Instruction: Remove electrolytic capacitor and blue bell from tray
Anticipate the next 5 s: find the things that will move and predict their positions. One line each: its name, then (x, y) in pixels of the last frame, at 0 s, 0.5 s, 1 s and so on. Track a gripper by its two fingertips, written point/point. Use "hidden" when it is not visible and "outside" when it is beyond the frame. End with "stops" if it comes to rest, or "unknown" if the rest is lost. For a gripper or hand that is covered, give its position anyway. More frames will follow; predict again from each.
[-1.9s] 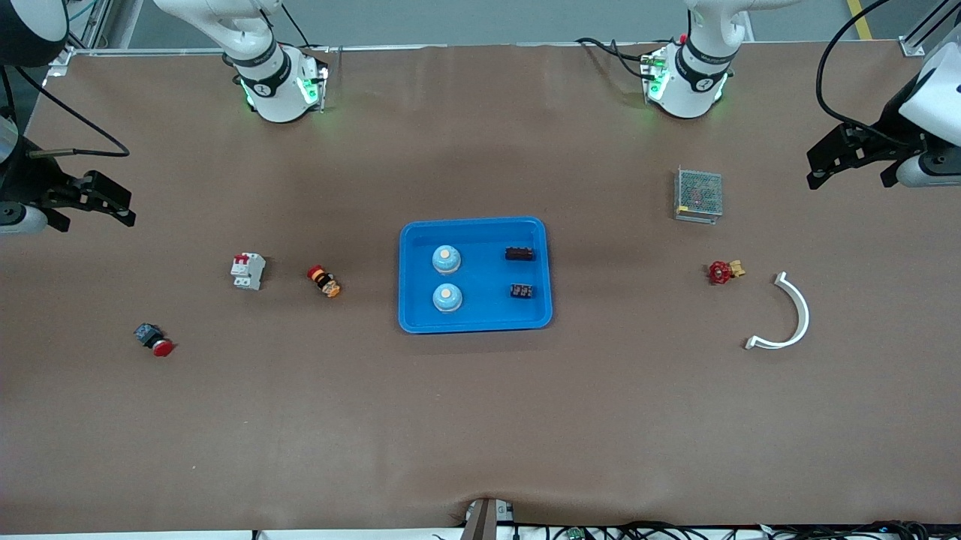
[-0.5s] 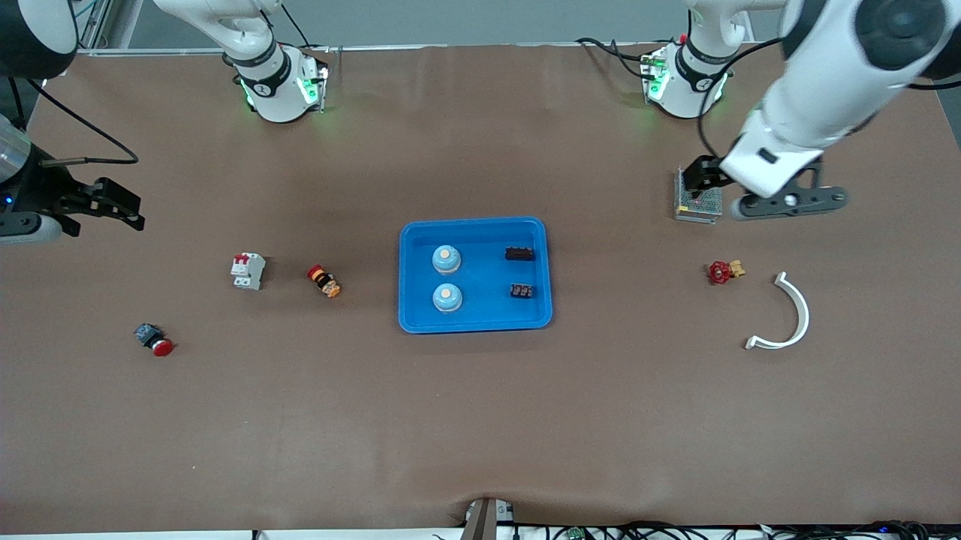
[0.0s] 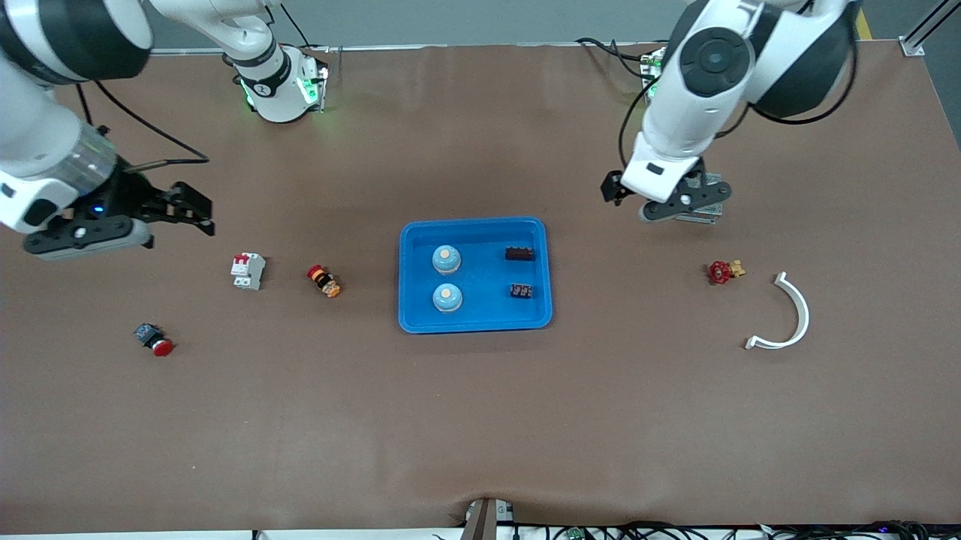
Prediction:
robot's left gripper: (617, 202)/(666, 188) (563, 210)/(601, 189) (537, 227)/(566, 200) (513, 257)/(532, 225) (509, 267)/(523, 236) (515, 266)/(525, 239) (518, 266)/(522, 255) (538, 282)/(543, 271) (587, 299)/(593, 288) (643, 307)/(650, 296) (663, 294)/(671, 284)
robot's right gripper: (154, 243)/(210, 231) (251, 268)/(305, 259) (344, 296)/(391, 293) (372, 297)/(417, 293) (392, 298)/(434, 293) (411, 297)/(451, 290) (418, 300)/(457, 292) (421, 303)/(459, 296) stops

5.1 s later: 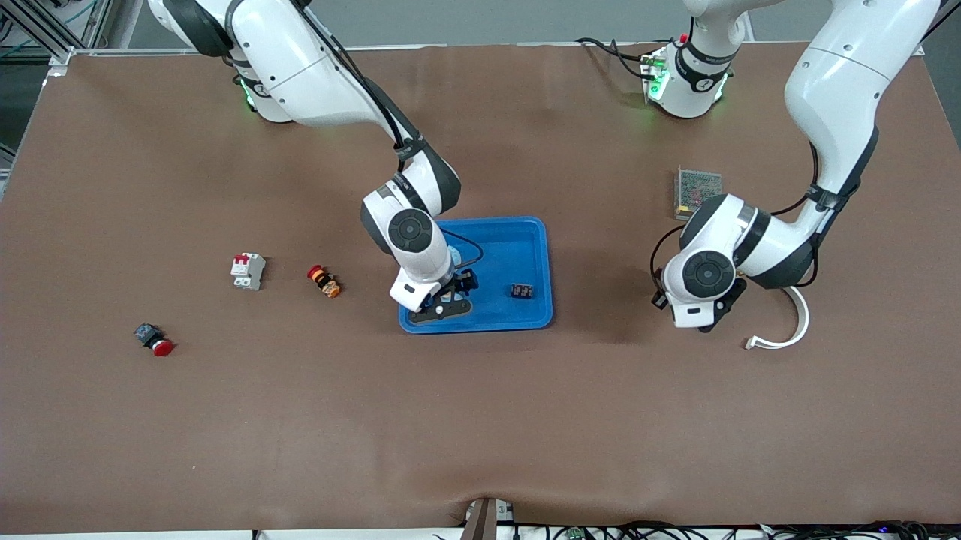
light blue bell: hidden hidden hidden hidden hidden (312, 312) (217, 318) (176, 318) stops
robot's left gripper: (667, 285)/(675, 275) (679, 260)/(687, 250) (690, 257)/(698, 248) (683, 267)/(702, 243) (669, 290)/(695, 258) (607, 296)/(629, 261) (548, 299)/(563, 262) (517, 297)/(526, 259) (516, 300)/(522, 267) (517, 298)/(520, 280) (523, 306)/(526, 292)
robot's right gripper: (427, 300)/(465, 292) (430, 299)/(465, 292) (435, 299)/(461, 294) (432, 301)/(458, 296) (391, 298)/(420, 290) (293, 311)/(323, 296) (201, 324)/(227, 301) (158, 326)/(182, 301) (143, 336)/(166, 311) (155, 336)/(176, 313) (168, 333)/(187, 311)

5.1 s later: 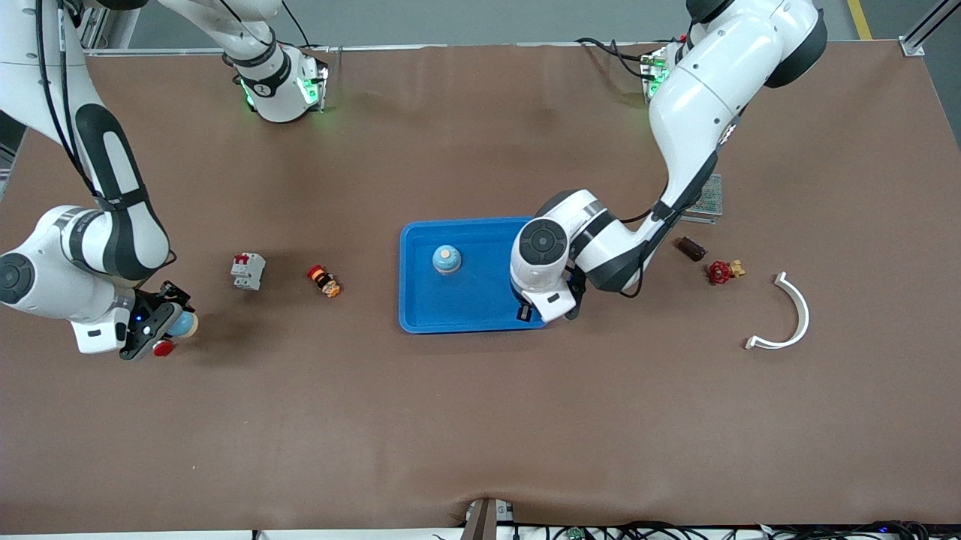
robot's left gripper: (526, 306)/(529, 292) (572, 308)/(578, 294) (635, 308)/(644, 295) (689, 307)/(700, 296) (730, 301)/(742, 292) (739, 305)/(751, 296) (736, 311)/(748, 303) (729, 322)/(754, 302) (732, 341)/(765, 316) (729, 348)/(769, 325) (722, 341)/(769, 323)
robot's right gripper: (169, 333)/(188, 310) (177, 329)/(196, 307) (184, 329)/(203, 308) (185, 329)/(204, 308) (181, 333)/(208, 303) (177, 336)/(204, 305) (172, 342)/(209, 311) (242, 328)/(288, 309) (307, 296)/(356, 289) (358, 276)/(406, 275) (391, 272)/(436, 273)

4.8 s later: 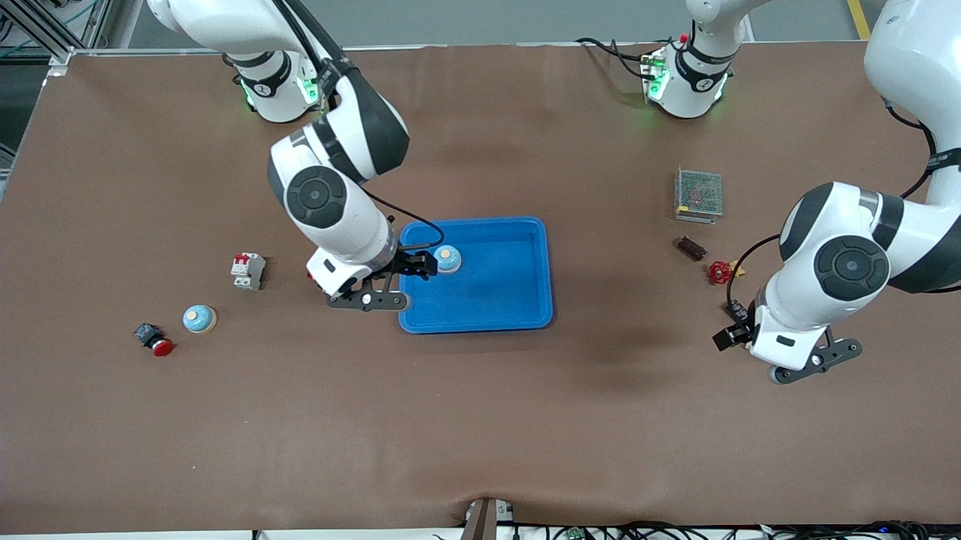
light blue bell: (446, 260) (446, 260) (446, 260) (446, 260) hidden hidden hidden hidden hidden (263, 308) (228, 321)
robot's left gripper: (728, 343)/(773, 323) (713, 337)/(762, 322) (709, 320)/(761, 306) (760, 290)/(818, 277) (795, 249)/(855, 237) (812, 211)/(876, 205) (804, 185)/(868, 182) (799, 185)/(862, 182) (799, 185)/(861, 182) (797, 185)/(860, 182) (793, 175)/(856, 172)
robot's right gripper: (379, 274)/(425, 275) (410, 258)/(453, 259) (419, 253)/(460, 253) (423, 248)/(463, 248) (426, 255)/(464, 254) (424, 261)/(462, 260) (432, 263)/(458, 262) (423, 263)/(450, 263) (322, 284)/(353, 276) (234, 310)/(264, 294) (216, 333)/(242, 316)

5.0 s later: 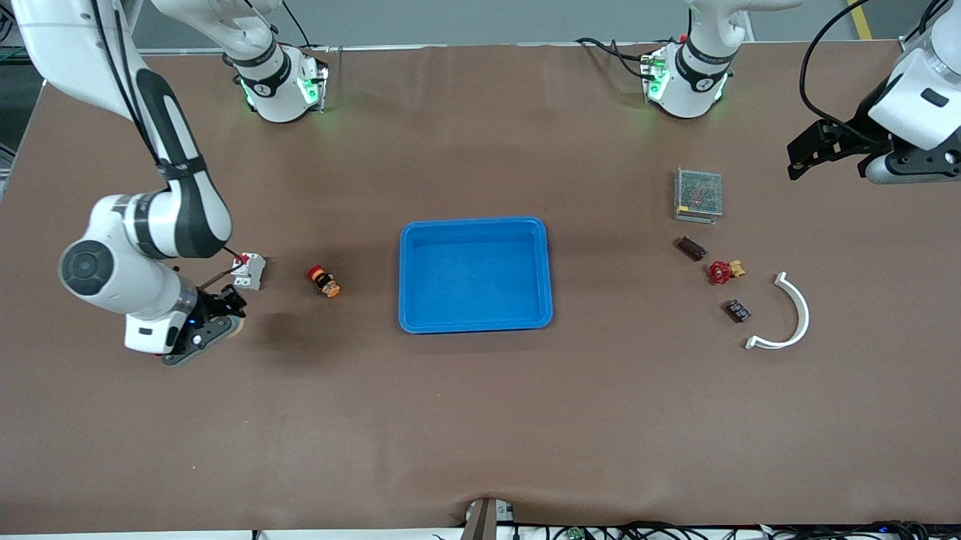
light blue bell: (227, 321) (266, 324) stops
robot's right gripper: (215, 332)/(241, 315) (252, 333)/(276, 317) (260, 335)/(284, 319) (258, 336)/(286, 318) (246, 339)/(282, 317) (197, 304)/(244, 283) (151, 232)/(210, 211) (60, 188)/(126, 174) outside/(62, 168) outside/(68, 169) (12, 172)/(80, 170)

